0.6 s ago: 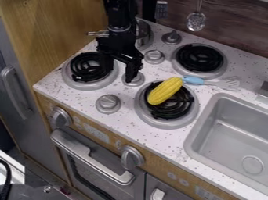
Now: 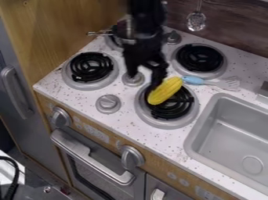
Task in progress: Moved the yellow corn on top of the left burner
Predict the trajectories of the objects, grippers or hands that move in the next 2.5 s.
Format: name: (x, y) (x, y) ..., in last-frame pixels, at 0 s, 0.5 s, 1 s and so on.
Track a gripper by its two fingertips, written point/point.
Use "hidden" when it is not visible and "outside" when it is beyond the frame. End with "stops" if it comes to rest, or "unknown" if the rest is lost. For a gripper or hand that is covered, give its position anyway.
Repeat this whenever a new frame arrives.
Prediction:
yellow toy corn: (165, 91) (165, 90) (164, 90) (156, 88) (115, 69) (94, 60)
black robot gripper: (132, 77)/(154, 87) (139, 82)/(160, 92) (146, 87)/(166, 97) (144, 89)/(163, 98) (103, 71)/(122, 79) (83, 63)/(102, 71)

